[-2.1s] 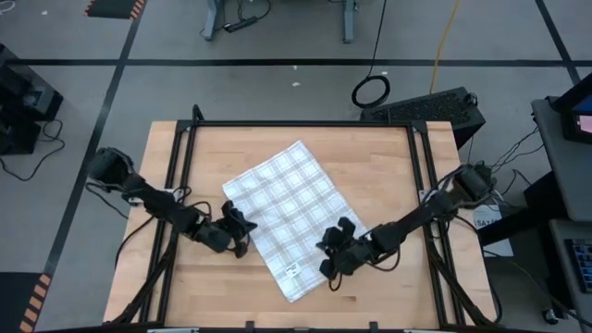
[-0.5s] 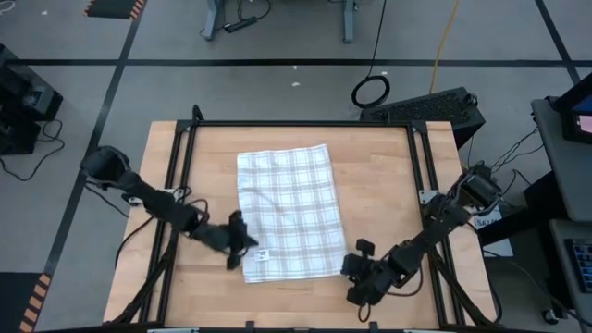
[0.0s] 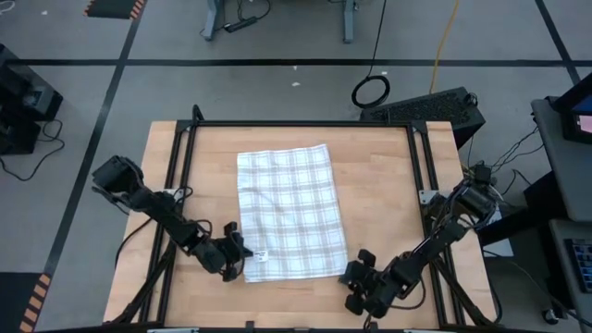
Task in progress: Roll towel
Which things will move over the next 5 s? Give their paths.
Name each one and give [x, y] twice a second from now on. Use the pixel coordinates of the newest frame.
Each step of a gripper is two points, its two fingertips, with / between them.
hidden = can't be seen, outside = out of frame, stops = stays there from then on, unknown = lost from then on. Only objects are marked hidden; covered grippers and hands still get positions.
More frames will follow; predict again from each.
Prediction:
robot's left gripper: [251, 253]/[251, 255] [241, 259]/[241, 261] [244, 262]/[244, 263] [246, 253]/[246, 255] [248, 225]/[249, 226] [252, 196]/[256, 200] [246, 178]/[252, 184] [260, 216]/[262, 224] [247, 180]/[253, 184] [235, 159]/[242, 161] [230, 155]/[240, 159]
robot's right gripper: [339, 280]/[339, 280] [332, 290]/[332, 289] [342, 290]/[342, 289] [339, 280]/[340, 269] [334, 283]/[336, 272] [321, 260]/[326, 250] [317, 238]/[322, 229] [322, 237]/[326, 226] [321, 232]/[325, 222] [320, 216]/[324, 207] [319, 212]/[324, 203]

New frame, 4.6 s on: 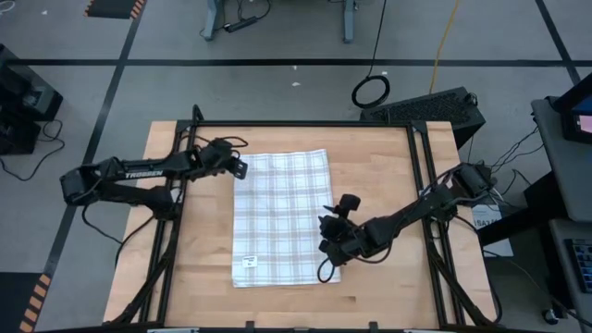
robot's left gripper: [235, 157]/[241, 160] [230, 154]/[242, 159] [233, 154]/[245, 160] [234, 156]/[245, 161] [239, 159]/[244, 162] [248, 167]/[249, 168] [252, 169]/[253, 169] stops
robot's right gripper: [319, 215]/[324, 206] [319, 212]/[324, 203] [319, 215]/[323, 206] [316, 212]/[321, 203] [309, 195]/[314, 186] [321, 158]/[328, 153] [326, 158]/[335, 153] [324, 162]/[332, 158] [322, 160]/[331, 156] [323, 159]/[330, 156] [324, 157]/[324, 157]

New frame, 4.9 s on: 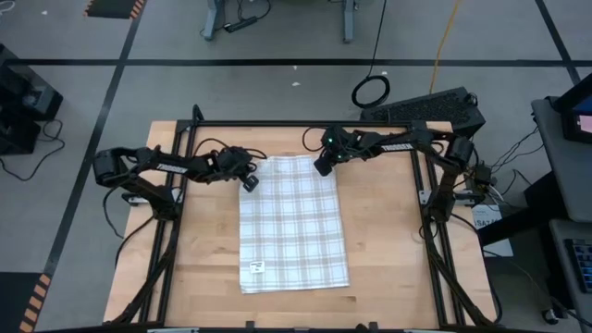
white plaid towel: [291, 226] [292, 232] [292, 239] [292, 246] [291, 253] [291, 260] [291, 266] [291, 271] [291, 272] [291, 265] [291, 254]
robot's left gripper: [252, 167]/[252, 168] [255, 174]/[255, 175] [246, 192]/[247, 193] [250, 203]/[250, 204] [248, 218]/[248, 219] [242, 244]/[241, 245] [240, 265]/[240, 266] [241, 276]/[240, 277] [241, 280]/[241, 281] [242, 289]/[241, 290] [249, 263]/[249, 265]
robot's right gripper: [324, 157]/[325, 157] [331, 164]/[331, 164] [334, 186]/[334, 186] [332, 201]/[332, 201] [333, 219]/[333, 219] [338, 242]/[338, 242] [340, 264]/[340, 264] [341, 285]/[341, 284] [344, 288]/[344, 287] [350, 293]/[350, 293] [346, 272]/[346, 272]

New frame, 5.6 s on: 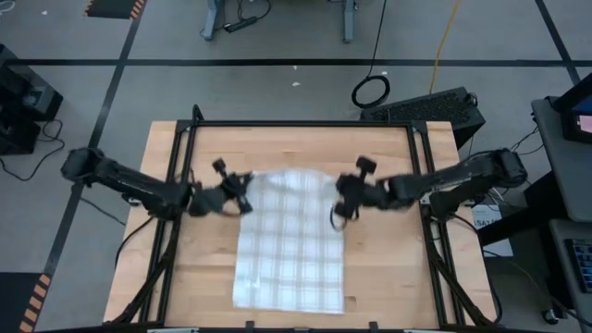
white plaid towel: [290, 240] [286, 217] [284, 206] [284, 212] [285, 219] [285, 226] [285, 230] stops
robot's left gripper: [255, 172]/[256, 174] [253, 155]/[254, 156] [249, 166]/[249, 167] [245, 186]/[245, 187] [245, 202]/[245, 203] [244, 217]/[244, 218] [243, 226]/[242, 227] [242, 229]/[240, 235] [243, 225]/[242, 233] [242, 231]/[242, 239] [231, 261]/[229, 269]
robot's right gripper: [337, 180]/[337, 180] [339, 160]/[339, 160] [332, 195]/[332, 195] [330, 219]/[330, 219] [331, 229]/[331, 229] [334, 238]/[334, 238] [336, 245]/[336, 245] [336, 252]/[336, 250] [335, 256]/[335, 246] [330, 258]/[330, 252] [331, 276]/[330, 272]

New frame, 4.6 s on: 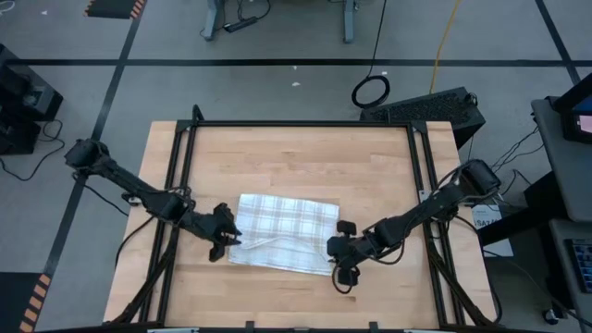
robot's left gripper: [242, 235]/[241, 243] [228, 266]/[226, 274] [236, 251]/[235, 261] [236, 250]/[234, 260] [232, 260]/[232, 261] [235, 260]/[235, 261] [245, 235]/[245, 236] [256, 244]/[256, 245] [247, 243]/[247, 245] [251, 232]/[251, 233] [248, 224]/[248, 225]
robot's right gripper: [329, 261]/[329, 255] [332, 279]/[331, 275] [326, 268]/[326, 264] [320, 263]/[321, 259] [313, 271]/[313, 270] [308, 247]/[308, 244] [304, 263]/[304, 263] [304, 255]/[304, 255] [302, 266]/[302, 266] [308, 257]/[308, 257] [307, 248]/[307, 248]

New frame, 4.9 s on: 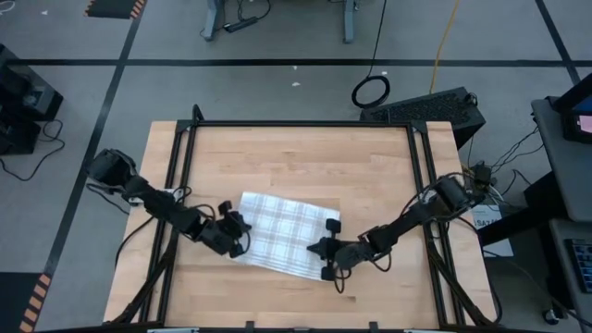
robot's left gripper: [248, 227]/[248, 228] [249, 219]/[249, 220] [252, 234]/[252, 238] [267, 247]/[266, 259] [276, 252]/[274, 264] [276, 252]/[275, 264] [282, 257]/[280, 270] [304, 272]/[300, 293] [307, 264]/[305, 282] [308, 270]/[308, 271] [308, 269]/[308, 270]
robot's right gripper: [307, 247]/[307, 247] [307, 254]/[307, 254] [316, 264]/[316, 264] [328, 293]/[327, 279] [322, 295]/[321, 278] [323, 290]/[322, 280] [320, 282]/[320, 280] [319, 275]/[319, 274] [318, 276]/[318, 276] [317, 278]/[317, 277] [328, 288]/[329, 270]

